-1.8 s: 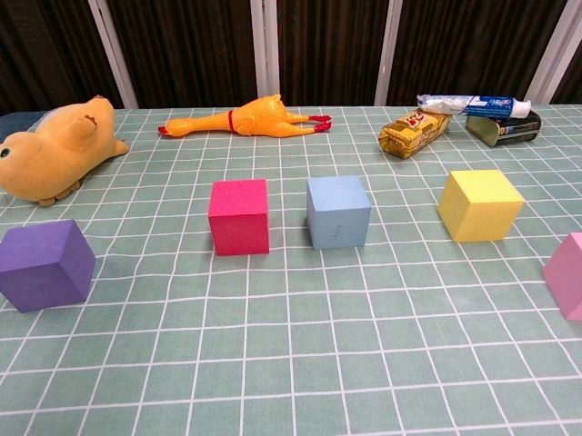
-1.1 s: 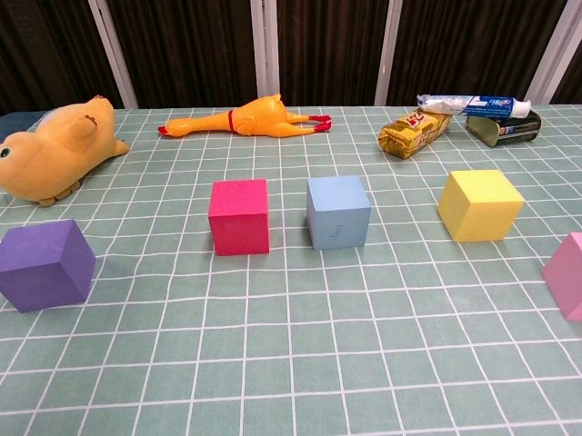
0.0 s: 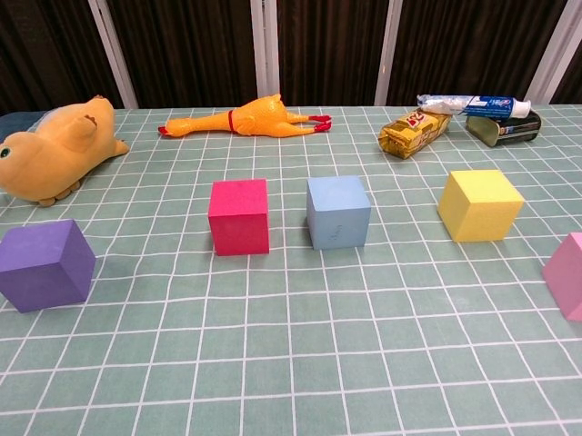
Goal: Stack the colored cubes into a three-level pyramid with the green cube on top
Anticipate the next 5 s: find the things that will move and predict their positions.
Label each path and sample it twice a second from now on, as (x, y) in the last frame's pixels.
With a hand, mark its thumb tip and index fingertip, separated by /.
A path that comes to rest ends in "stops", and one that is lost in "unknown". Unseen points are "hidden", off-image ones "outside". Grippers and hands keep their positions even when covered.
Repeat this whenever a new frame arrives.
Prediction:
red cube: (239, 217) (239, 217) (239, 217) (239, 217) (239, 217) (240, 218) (256, 211) (270, 215) (279, 215) (284, 214) (289, 212)
left robot hand: outside (154, 170)/(167, 120) (185, 191)/(195, 148) (210, 204)/(220, 160) (217, 222)/(228, 169) (226, 223)/(230, 183) (242, 215)/(244, 176) (257, 220)/(257, 181) (268, 220)/(266, 181) (272, 218)/(270, 180) (277, 216)/(275, 178)

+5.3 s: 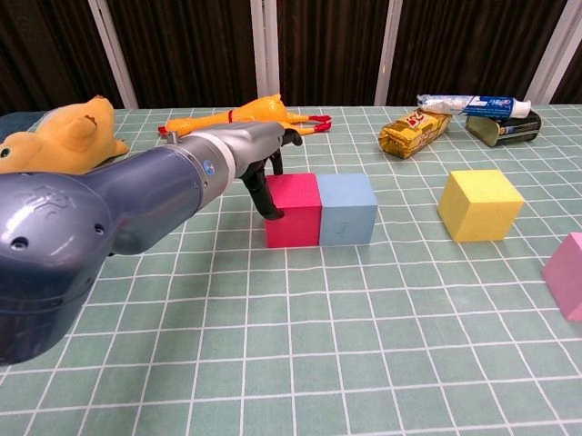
left robot hand: (281, 214)/(278, 176) (281, 213)/(277, 175) (279, 213)/(274, 175) (280, 214)/(276, 175) (283, 216)/(280, 175) (285, 219)/(285, 174) (282, 224)/(286, 157) (221, 186)/(226, 103) (140, 150)/(145, 54) outside outside

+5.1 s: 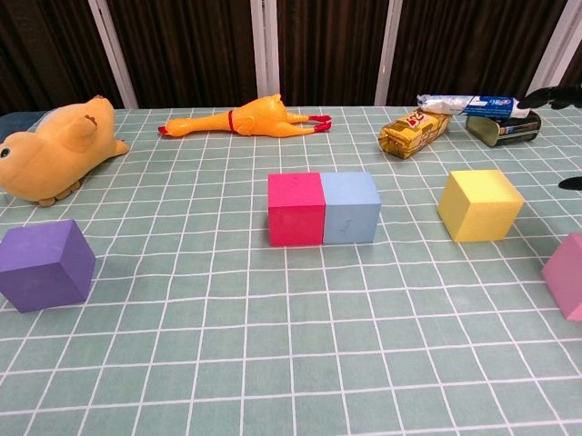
yellow cube: (479, 205) (479, 205) (479, 205) (479, 206) (464, 199) (441, 187) (428, 198) (422, 203) (416, 204) (412, 204) (409, 203)
right robot hand: (561, 185)/(522, 106) (526, 205)/(499, 150) (504, 212)/(479, 162) (490, 215)/(473, 171) (472, 206)/(460, 165) (449, 194)/(437, 153) (434, 206)/(422, 164) (427, 210)/(416, 168) (420, 211)/(410, 170) (415, 211)/(406, 170) (410, 210)/(401, 168)

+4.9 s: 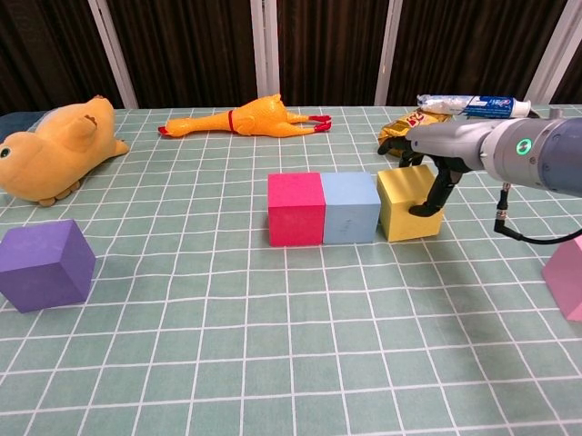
right robot hand: (411, 211)/(402, 169) (409, 209)/(400, 167) (409, 209)/(401, 167) (405, 209)/(397, 167) (404, 211)/(397, 169) (403, 212)/(395, 170) (402, 213)/(391, 168) (400, 213)/(374, 156) (407, 215)/(378, 151) (448, 217)/(416, 150) (478, 237)/(445, 173)

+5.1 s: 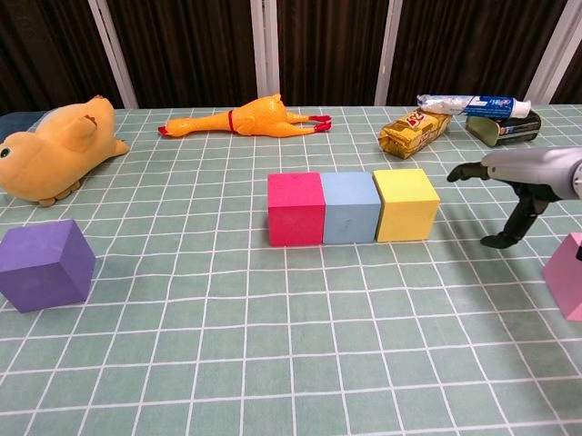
pink cube: (575, 275) (575, 275) (575, 275) (575, 275) (575, 275) (575, 275) (575, 275) (576, 276) (571, 254) (545, 190) (492, 141)
right robot hand: (483, 242)/(449, 179) (461, 248)/(430, 183) (457, 253)/(427, 186) (473, 238)/(441, 167) (504, 208)/(466, 129) (564, 240)/(518, 153) (580, 281)/(548, 197) (580, 294)/(571, 221) (580, 269)/(578, 211) (563, 204)/(554, 146) (507, 153)/(497, 97)

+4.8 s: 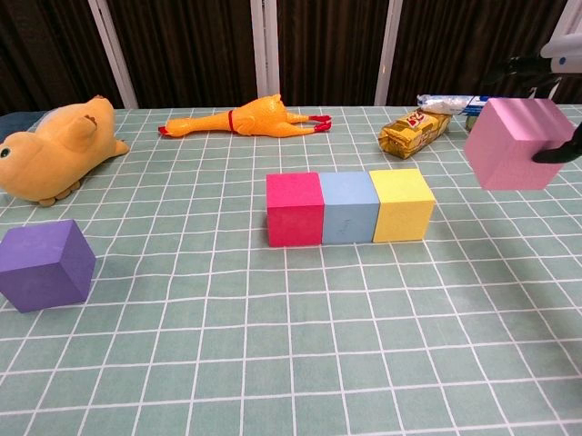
pink cube: (519, 144) (451, 136) (419, 142) (401, 149) (395, 154) (391, 157) (384, 159) stops
right robot hand: (535, 158)/(527, 102) (466, 146)/(452, 91) (428, 149)/(421, 100) (407, 155)/(402, 108) (400, 161)/(394, 113) (396, 165)/(390, 117) (388, 167)/(383, 120) (386, 167)/(380, 120) (383, 172)/(378, 124) (386, 171)/(380, 124) (388, 171)/(382, 124)

